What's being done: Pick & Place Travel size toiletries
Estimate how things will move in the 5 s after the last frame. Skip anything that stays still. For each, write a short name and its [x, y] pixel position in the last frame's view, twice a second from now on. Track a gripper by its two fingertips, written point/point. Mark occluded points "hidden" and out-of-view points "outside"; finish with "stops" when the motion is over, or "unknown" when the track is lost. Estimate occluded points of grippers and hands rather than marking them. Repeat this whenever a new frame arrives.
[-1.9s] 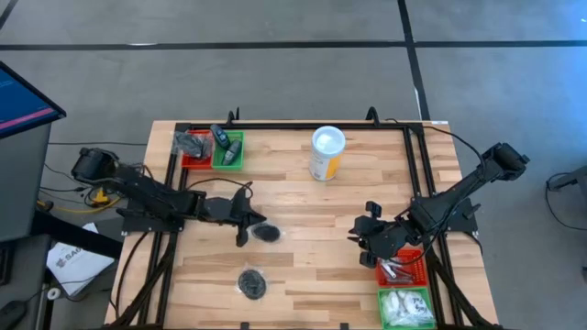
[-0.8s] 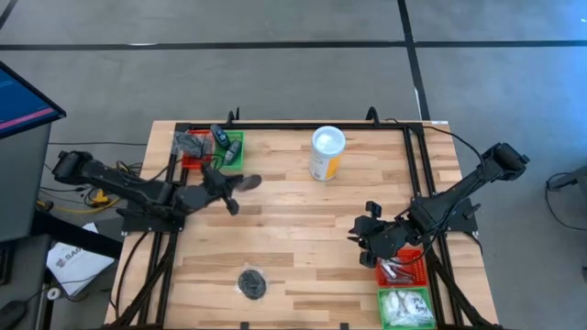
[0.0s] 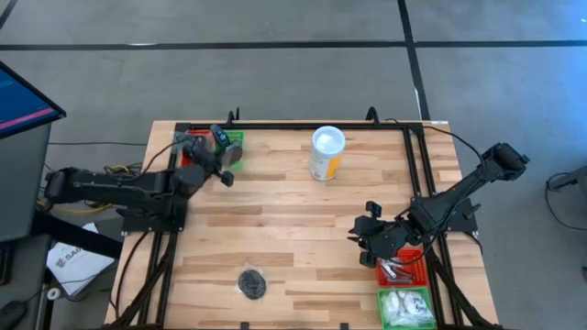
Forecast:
black disc in clear wrapper: [232, 156] [216, 141] hidden hidden hidden hidden hidden hidden [195, 148] stops
robot's left gripper: [225, 149]/[225, 149] [206, 134]/[206, 134] [195, 129]/[195, 129] [193, 134]/[193, 134] [198, 139]/[198, 139] [194, 136]/[194, 136] [188, 134]/[196, 136] [194, 133]/[203, 135] [225, 148]/[232, 153] [247, 179]/[251, 186] [251, 210]/[252, 218]

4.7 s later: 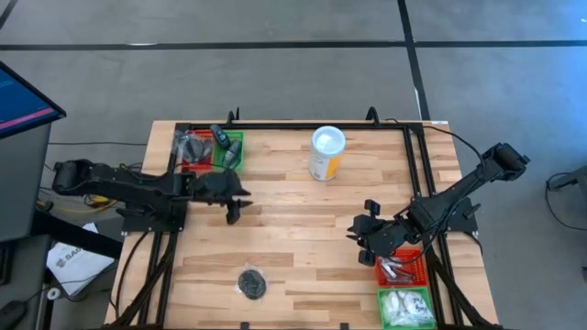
robot's left gripper: [251, 193]/[253, 201] [252, 218]/[251, 227] [250, 240]/[249, 247] [251, 253]/[250, 260] [250, 262]/[249, 269] [249, 262]/[248, 268] [248, 262]/[247, 268] stops

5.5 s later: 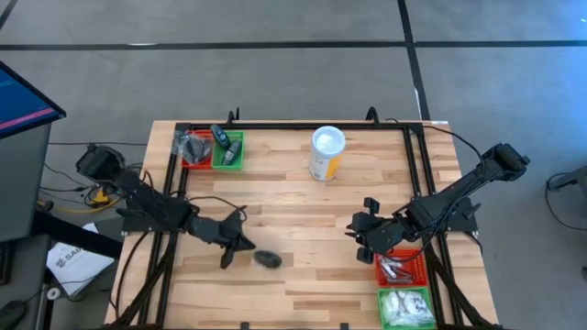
black disc in clear wrapper: [267, 259] [268, 227] [270, 204] [260, 173] [247, 152] [232, 136] [215, 126] [200, 129] [202, 136] [201, 141] [200, 144]
robot's left gripper: [256, 249]/[256, 249] [257, 226]/[257, 226] [258, 204]/[258, 204] [249, 176]/[249, 176] [236, 155]/[236, 155] [221, 138]/[221, 138] [207, 130]/[207, 130] [193, 132]/[193, 132] [195, 139]/[195, 139] [196, 145]/[196, 145] [197, 146]/[197, 146]

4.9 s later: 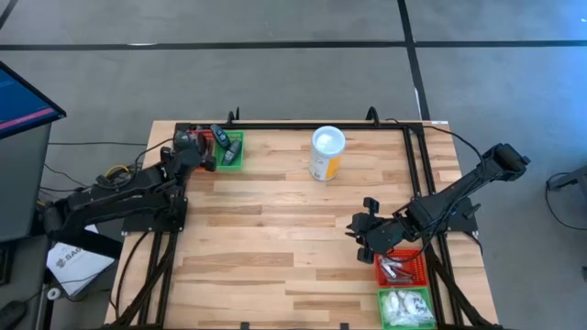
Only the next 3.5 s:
robot's left gripper: [197, 146]/[197, 146] [193, 144]/[198, 145] [201, 143]/[210, 146] [229, 154]/[235, 160] [234, 171]/[239, 179] [236, 180]/[240, 188] [234, 180]/[237, 189] [229, 181]/[231, 190]
robot's right gripper: [345, 233]/[346, 228] [345, 233]/[346, 228] [344, 229]/[345, 225] [334, 215]/[335, 210] [334, 199]/[336, 194] [348, 189]/[350, 184] [364, 179]/[365, 175] [375, 182]/[376, 178]

